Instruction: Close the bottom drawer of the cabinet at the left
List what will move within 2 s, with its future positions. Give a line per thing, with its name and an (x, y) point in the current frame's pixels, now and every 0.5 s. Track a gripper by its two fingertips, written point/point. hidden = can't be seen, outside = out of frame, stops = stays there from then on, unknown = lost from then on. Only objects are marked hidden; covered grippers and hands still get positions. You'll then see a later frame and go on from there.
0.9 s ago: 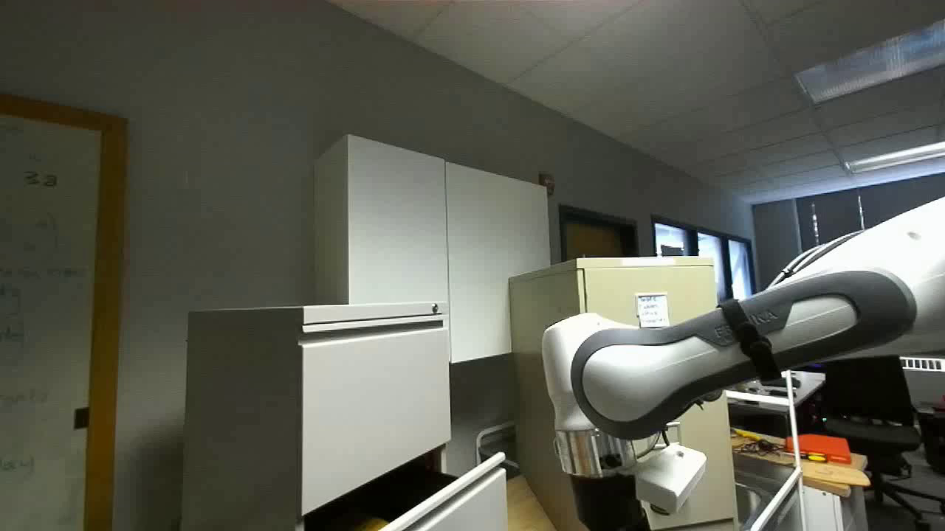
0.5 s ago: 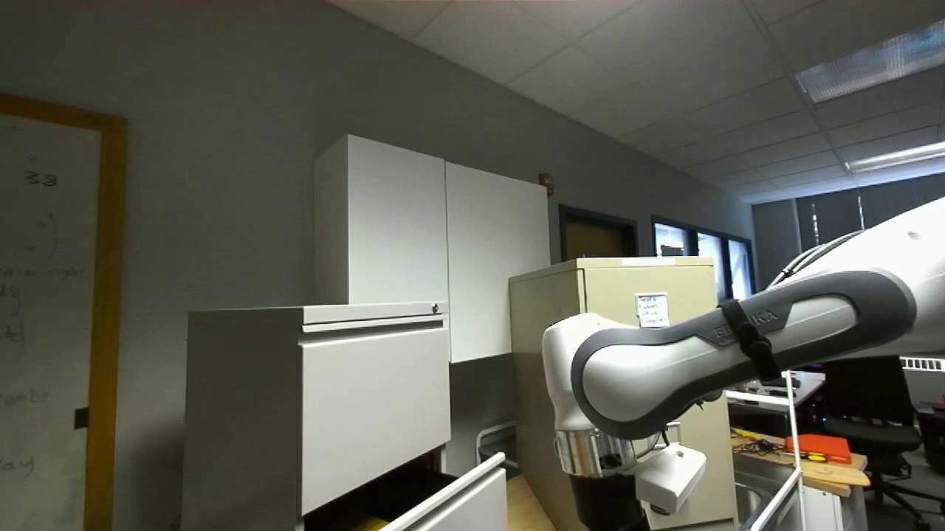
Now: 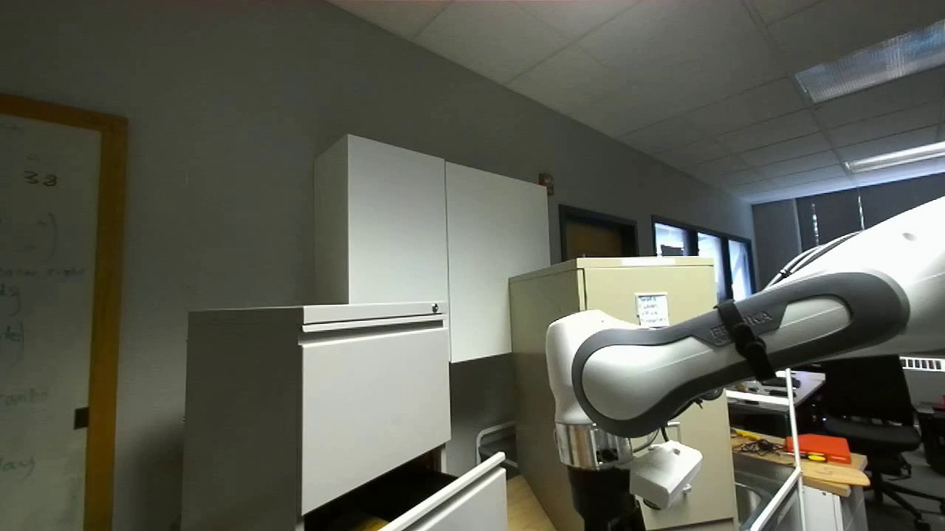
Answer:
black robot gripper: outside outside outside (486, 494)/(491, 471) (467, 485)/(475, 462)

